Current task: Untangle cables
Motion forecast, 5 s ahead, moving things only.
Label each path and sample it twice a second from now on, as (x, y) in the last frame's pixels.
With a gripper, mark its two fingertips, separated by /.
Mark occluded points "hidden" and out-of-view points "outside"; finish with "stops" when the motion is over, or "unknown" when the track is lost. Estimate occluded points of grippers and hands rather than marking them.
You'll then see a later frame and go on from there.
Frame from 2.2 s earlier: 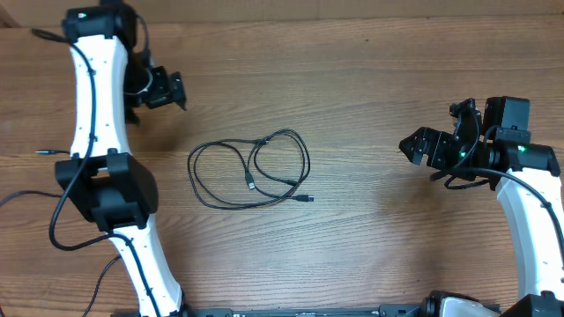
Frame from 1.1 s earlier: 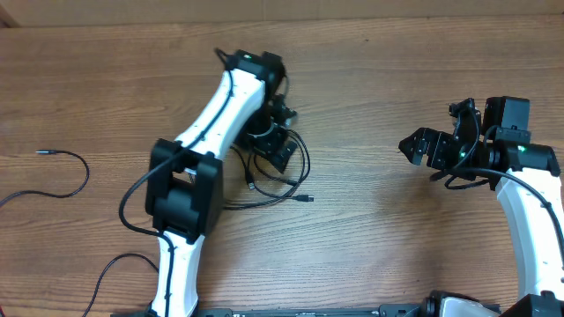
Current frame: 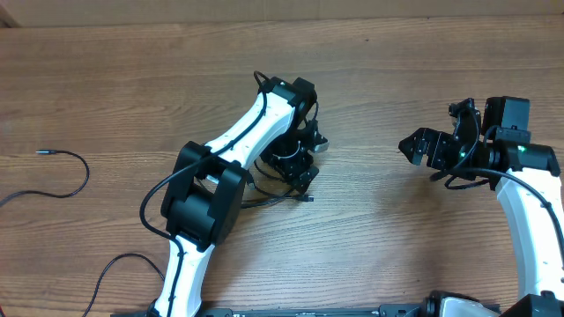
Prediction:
black cable with small plugs: (251, 172) (251, 172) (251, 172) (251, 172) (261, 163) (289, 106) (268, 84) (234, 74) (207, 63) (183, 63) (146, 80)
black USB cable with silver plug: (248, 168) (248, 168) (248, 168) (248, 168) (252, 168) (269, 156) (279, 148) (287, 144) stops
robot's left gripper: (281, 172)/(304, 192) (286, 180)/(302, 193) (292, 184)/(299, 190) (297, 188)/(297, 188) (302, 157)/(302, 157) (311, 53)/(311, 53) (255, 6)/(255, 6) outside outside outside (92, 42)/(92, 42)

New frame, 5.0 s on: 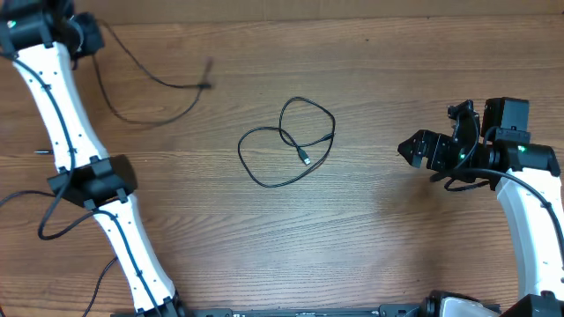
black cable with small plugs: (146, 80) (133, 93) stops
black USB cable with silver plug: (288, 143) (288, 143) (288, 143) (288, 143) (288, 143) (288, 143) (288, 143) (288, 143) (288, 143) (287, 145) (274, 148)
robot's left gripper: (92, 42)/(92, 42) (49, 101)/(73, 71) (62, 76)/(92, 50) (170, 37)/(213, 35) (267, 105)/(305, 119) (270, 131)/(310, 134) (281, 144)/(319, 142) (271, 145)/(308, 134) (266, 151)/(301, 137) (259, 156)/(294, 144) (232, 157)/(266, 143)

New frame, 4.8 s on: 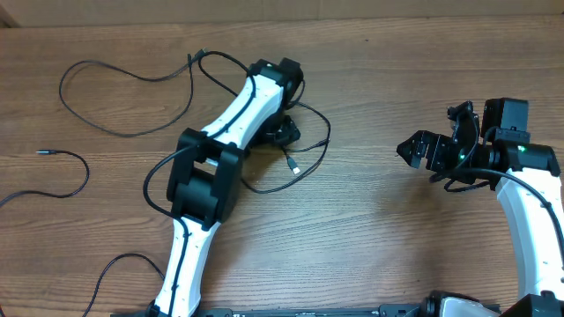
black USB cable with silver plug: (283, 147) (260, 150) (239, 155) (220, 158) (216, 159) stops
robot's left gripper: (245, 157)/(279, 145) (217, 160)/(249, 144) (186, 164)/(217, 145) (155, 163)/(184, 145) (140, 159)/(178, 143) (164, 133)/(213, 130) (210, 139)/(258, 143) stops
robot's right gripper: (400, 150)/(436, 161) (400, 150)/(436, 161) (400, 150)/(436, 161) (400, 150)/(436, 161) (401, 148)/(437, 159) (400, 150)/(437, 160) (420, 135)/(470, 144) (430, 137)/(484, 146) (425, 138)/(478, 147) stops

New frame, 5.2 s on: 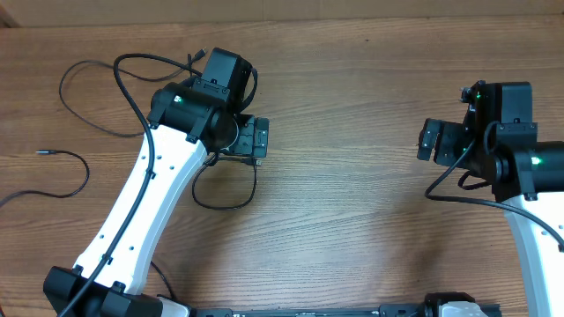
robot's left gripper: (210, 140)/(259, 142) (210, 140)/(259, 142) (209, 115)/(259, 116) (206, 122)/(256, 136) (184, 154)/(232, 168) (170, 183)/(216, 190) (163, 184)/(210, 188) stops

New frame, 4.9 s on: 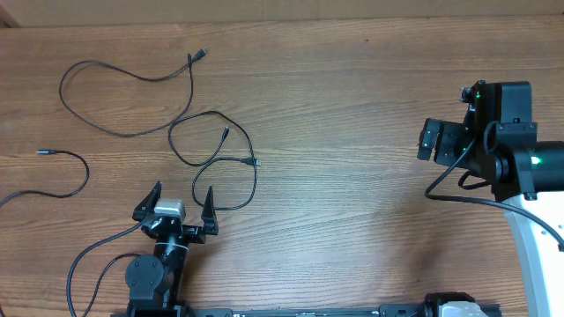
robot's right gripper: (424, 138)/(476, 147) (425, 106)/(477, 112) (406, 129)/(453, 125) (403, 163)/(448, 154) (401, 177)/(445, 169) (401, 179)/(445, 174) stops

